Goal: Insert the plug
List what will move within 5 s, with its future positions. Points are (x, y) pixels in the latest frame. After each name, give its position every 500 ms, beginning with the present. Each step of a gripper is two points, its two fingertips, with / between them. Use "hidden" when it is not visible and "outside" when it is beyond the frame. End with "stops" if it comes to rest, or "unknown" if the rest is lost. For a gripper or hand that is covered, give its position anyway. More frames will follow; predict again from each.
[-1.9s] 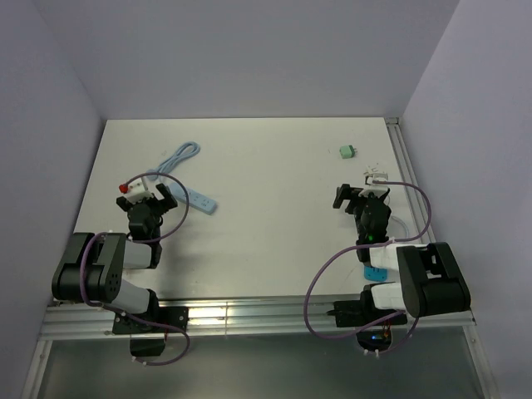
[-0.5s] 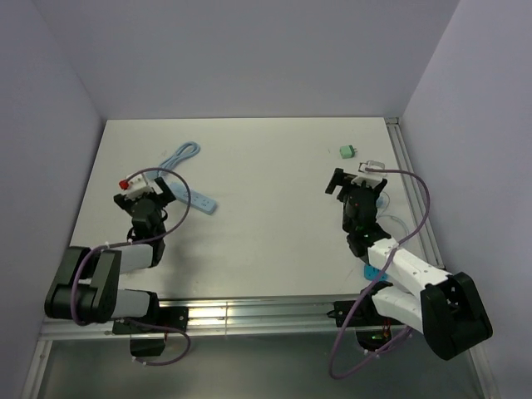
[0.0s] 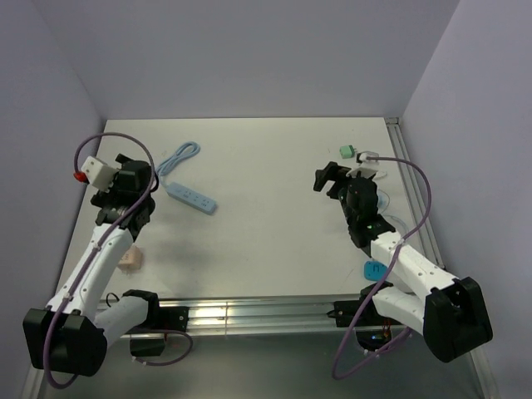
pink cube socket: (128, 258) (128, 258) (128, 258) (138, 252) (147, 248) (169, 244) (175, 244) (177, 244) (182, 240) (213, 232) (240, 224)
robot's left gripper: (120, 196)/(136, 169) (119, 229)/(134, 203) (114, 252)/(123, 226) (121, 263)/(128, 241) (129, 256)/(136, 240) (158, 245)/(173, 228) (162, 240)/(186, 223) (163, 248)/(187, 235) (174, 246)/(189, 238) (203, 235)/(220, 230) (237, 224)/(254, 223)
robot's right gripper: (318, 170)/(344, 176) (306, 167)/(329, 174) (309, 161)/(331, 168) (308, 161)/(331, 168) (307, 163)/(330, 170) (306, 165)/(328, 172) (304, 165)/(326, 172) (304, 165)/(326, 172) (302, 168)/(324, 174) (307, 165)/(332, 173) (348, 174)/(370, 189)

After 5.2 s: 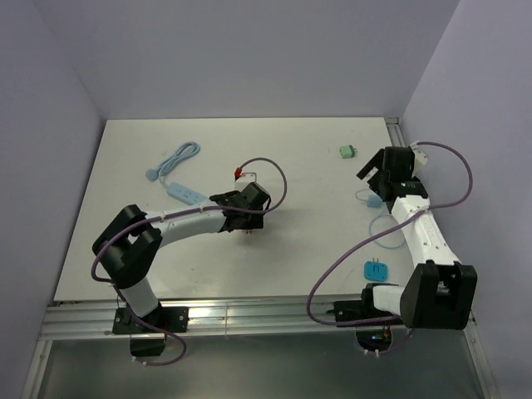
white plug adapter: (376, 171) (376, 171) (376, 171) (376, 171) (376, 171) (376, 171) (375, 170) (373, 168) (368, 165) stops
robot's left gripper: (240, 222)/(257, 222) (239, 231)/(266, 232) (233, 213)/(261, 213) (237, 218)/(264, 218) (236, 218)/(263, 219) (229, 214)/(256, 213) (227, 214)/(254, 213) (227, 214)/(254, 213) (228, 214)/(254, 214) (233, 217)/(257, 216) (236, 216)/(260, 215)
robot's right gripper: (364, 175)/(385, 193) (367, 159)/(388, 176) (365, 166)/(385, 184) (368, 176)/(388, 197) (374, 155)/(391, 174) (371, 151)/(386, 169) (369, 161)/(384, 178) (370, 162)/(381, 175) (370, 166)/(373, 170) (361, 155)/(379, 169) (359, 153)/(377, 166)

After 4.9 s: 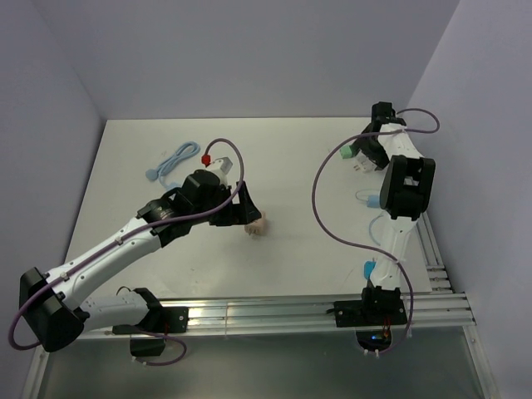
white plug adapter: (366, 163) (366, 162) (365, 165) (360, 171) (325, 164) (271, 186) (250, 202) (246, 200) (241, 201) (238, 203) (245, 212)
robot's left gripper: (236, 216)/(259, 215) (238, 218)/(262, 217) (239, 218)/(263, 217) (237, 221)/(260, 220) (231, 221)/(255, 220) (234, 211)/(249, 211) (243, 215)/(258, 215) (236, 212)/(248, 211) (242, 212)/(244, 212) (237, 213)/(239, 213) (243, 220)/(245, 221)
robot's right gripper: (358, 155)/(376, 169) (361, 154)/(378, 166) (358, 162)/(375, 172) (353, 169)/(370, 177) (325, 157)/(343, 165) (261, 183)/(278, 191) (237, 200)/(254, 208) (234, 204)/(251, 211) (231, 207)/(248, 213) (226, 208)/(248, 211) (254, 232)/(264, 222)

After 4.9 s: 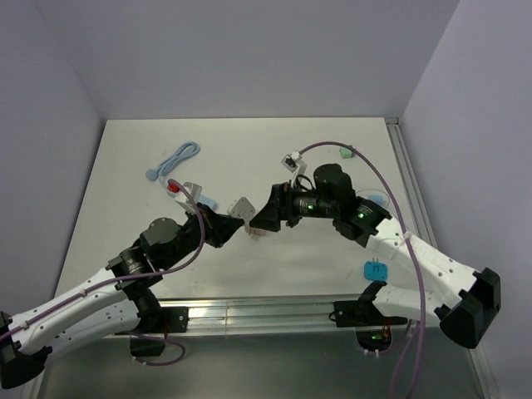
white plug adapter: (241, 209) (257, 220) (257, 223) (259, 225) (260, 227) (260, 227) (259, 228) (264, 232) (269, 237) stops
robot's left gripper: (240, 219)/(242, 219) (255, 230)/(256, 231) (253, 232)/(254, 233) (257, 236)/(257, 238) (259, 239)/(259, 240) (259, 239)/(259, 240) (259, 240)/(259, 242) (263, 240)/(263, 241) (252, 225)/(261, 237) (262, 233)/(263, 237) (263, 233)/(263, 234)
robot's right gripper: (250, 223)/(263, 217) (260, 241)/(265, 229) (266, 239)/(272, 229) (263, 240)/(265, 233) (263, 241)/(264, 235) (264, 241)/(264, 234) (266, 238)/(266, 228) (267, 236)/(267, 234) (272, 242)/(272, 240) (272, 243)/(272, 241) (269, 249)/(268, 241)

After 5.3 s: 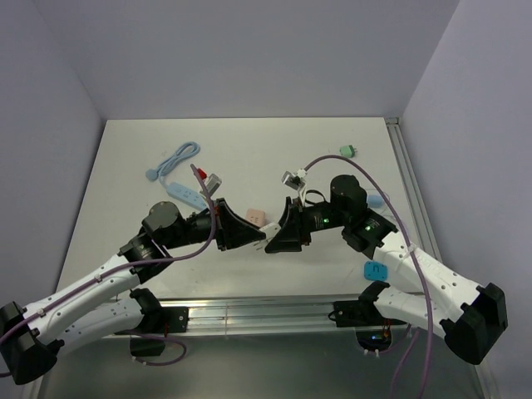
white plug adapter: (270, 235) (270, 232) (269, 230) hidden (282, 213) (278, 222) (274, 230) (263, 245) (260, 244) (258, 247) (257, 248)
robot's left gripper: (264, 232)/(264, 233) (264, 231)/(265, 231) (236, 215)/(250, 216) (231, 210)/(231, 210) (241, 215)/(241, 215) (251, 225)/(251, 225) (241, 218)/(242, 218) (244, 227)/(247, 229) (249, 237)/(251, 242) (253, 239)/(253, 242) (253, 242)/(253, 243)
robot's right gripper: (265, 249)/(264, 243) (259, 246)/(258, 243) (260, 232)/(262, 230) (266, 211)/(270, 211) (277, 207)/(281, 207) (277, 206)/(282, 206) (269, 222)/(272, 220) (257, 257)/(257, 255) (254, 257)/(254, 254) (250, 261)/(250, 258) (249, 261)/(249, 257)

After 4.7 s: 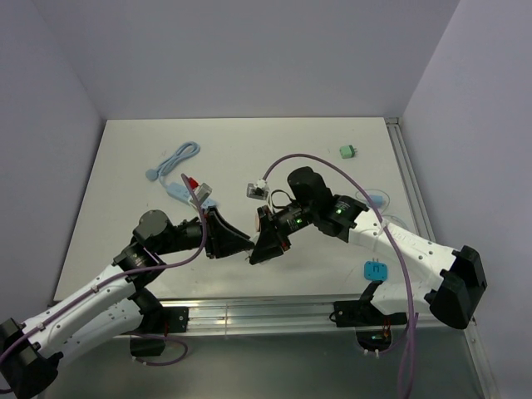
white plug adapter: (258, 247) (256, 249) (255, 248) (252, 245) (264, 219) (273, 212) (273, 217) (273, 220) (273, 221) (268, 218) (264, 217)
robot's left gripper: (253, 241)/(254, 244) (250, 243)/(251, 243) (250, 241)/(250, 242) (237, 223)/(248, 227) (219, 220)/(230, 216) (231, 228)/(243, 223) (236, 232)/(248, 227) (237, 231)/(249, 225) stops
robot's right gripper: (249, 260)/(249, 257) (248, 258)/(248, 251) (249, 254)/(249, 251) (247, 251)/(248, 248) (256, 216)/(260, 215) (268, 209)/(272, 210) (266, 216)/(270, 217) (267, 218)/(272, 218) (268, 219)/(272, 219) (268, 216)/(272, 216) (265, 215)/(270, 215)

